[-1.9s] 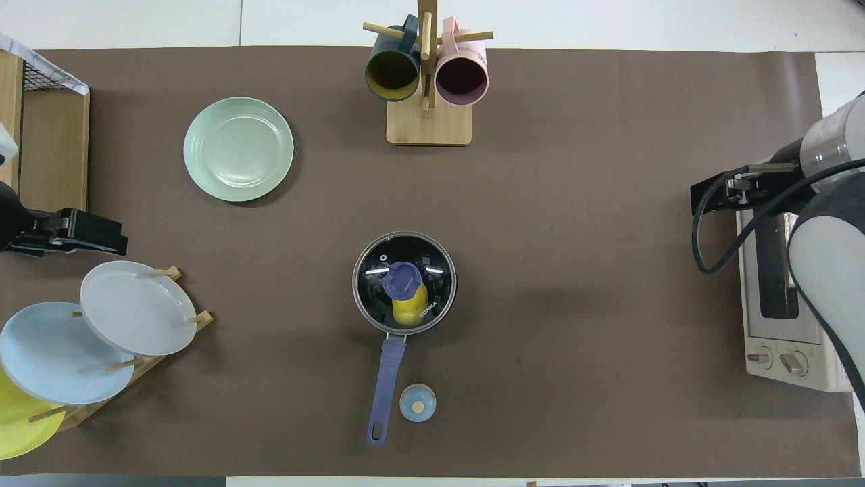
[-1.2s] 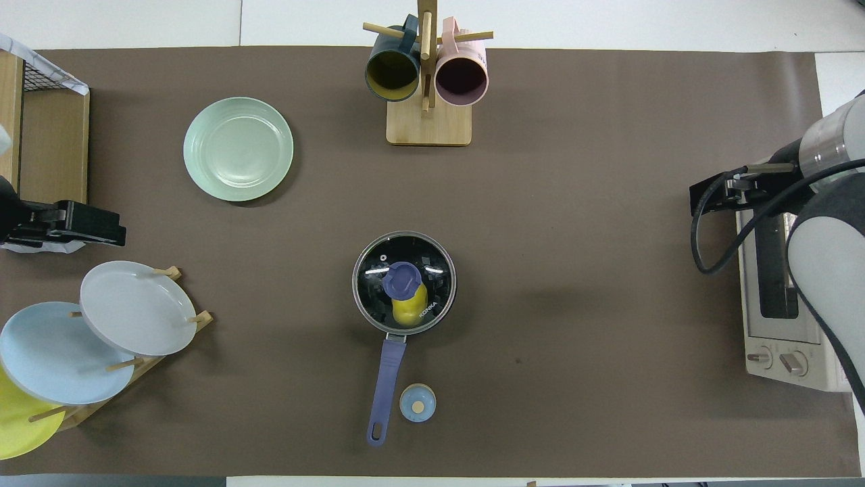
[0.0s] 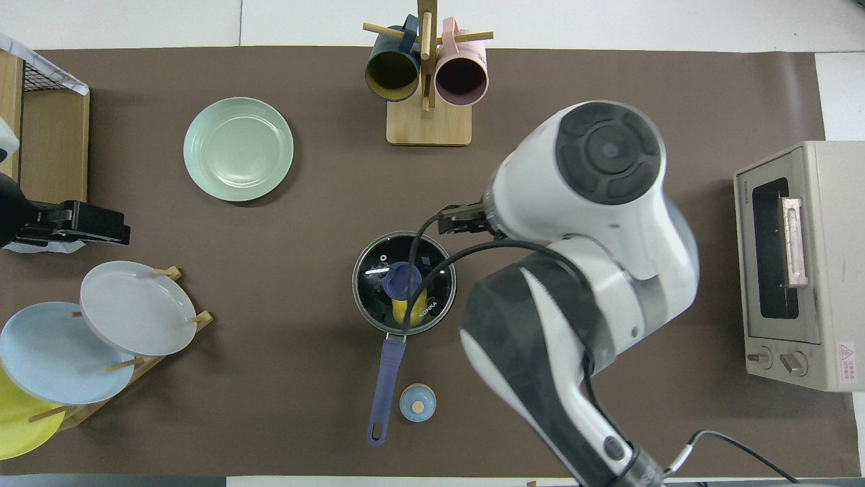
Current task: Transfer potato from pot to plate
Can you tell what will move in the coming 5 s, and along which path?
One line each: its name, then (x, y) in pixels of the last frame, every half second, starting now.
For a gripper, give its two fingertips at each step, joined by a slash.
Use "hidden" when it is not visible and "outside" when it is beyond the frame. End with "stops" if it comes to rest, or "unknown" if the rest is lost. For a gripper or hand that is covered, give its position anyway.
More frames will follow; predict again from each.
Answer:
glass lid with blue knob: (404, 281) (404, 281) (404, 281) (404, 281) (408, 279) (428, 262) (522, 208) (607, 194) (624, 214) stops
robot's left gripper: (120, 233)/(43, 236) (122, 240)/(45, 242) (126, 241)/(49, 244) (126, 238)/(49, 242) (124, 237)/(47, 241) (132, 239)/(55, 243) (184, 248)/(113, 247) (312, 261)/(247, 264) (404, 275)/(348, 276) (421, 282)/(369, 284) (428, 286)/(378, 292)
robot's right gripper: (519, 218)/(458, 225) (437, 255)/(377, 259) (418, 271)/(363, 278) (423, 273)/(369, 280) (417, 274)/(381, 279) (426, 264)/(394, 270) (539, 188)/(514, 196) (631, 182)/(609, 191) (633, 205)/(611, 213) (644, 198)/(602, 214) (698, 176)/(642, 193)

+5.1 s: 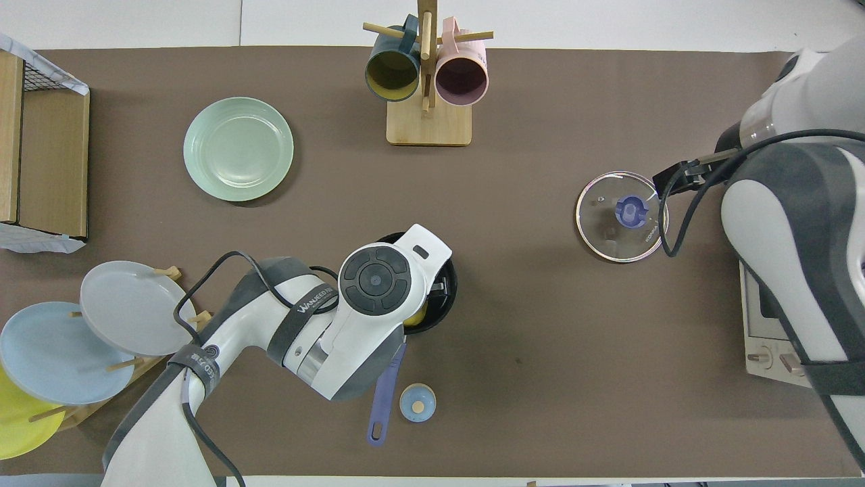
yellow potato: (409, 299) hidden hidden hidden hidden (382, 260) (290, 207) (207, 164) (203, 144) (228, 145) (232, 143)
robot's left gripper: (430, 287)/(380, 293) (433, 293)/(384, 298) (439, 298)/(390, 304) (432, 297)/(401, 301) (428, 293)/(399, 297) (398, 256)/(366, 262) (302, 195)/(266, 204) (203, 153)/(169, 159) (211, 142)/(181, 144) (237, 145)/(210, 147) (238, 139)/(194, 140)
robot's right gripper: (718, 178)/(658, 192) (784, 207)/(716, 214) (786, 213)/(718, 218) (796, 220)/(727, 224) (820, 226)/(750, 226) (824, 221)/(755, 222) (827, 213)/(757, 214) stops

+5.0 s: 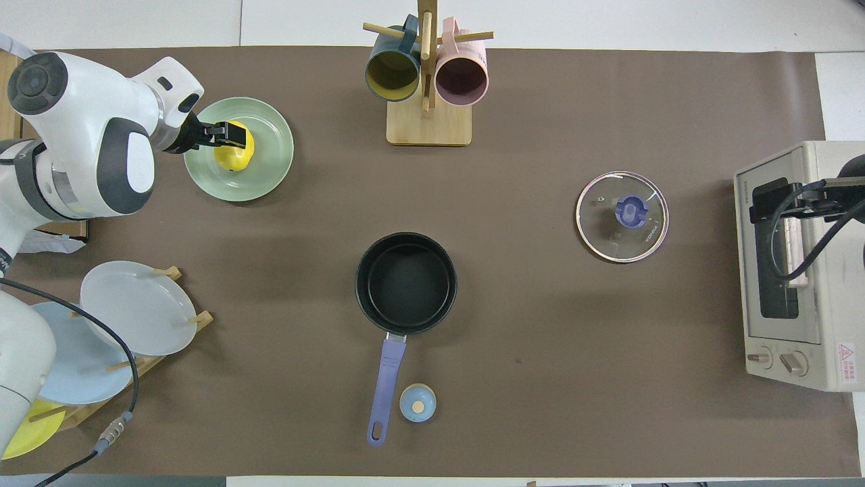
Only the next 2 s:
robot's left gripper: (239, 140)/(197, 142) (181, 123)/(125, 130) (90, 192)/(16, 199) (85, 245)/(9, 251) (73, 238)/outside

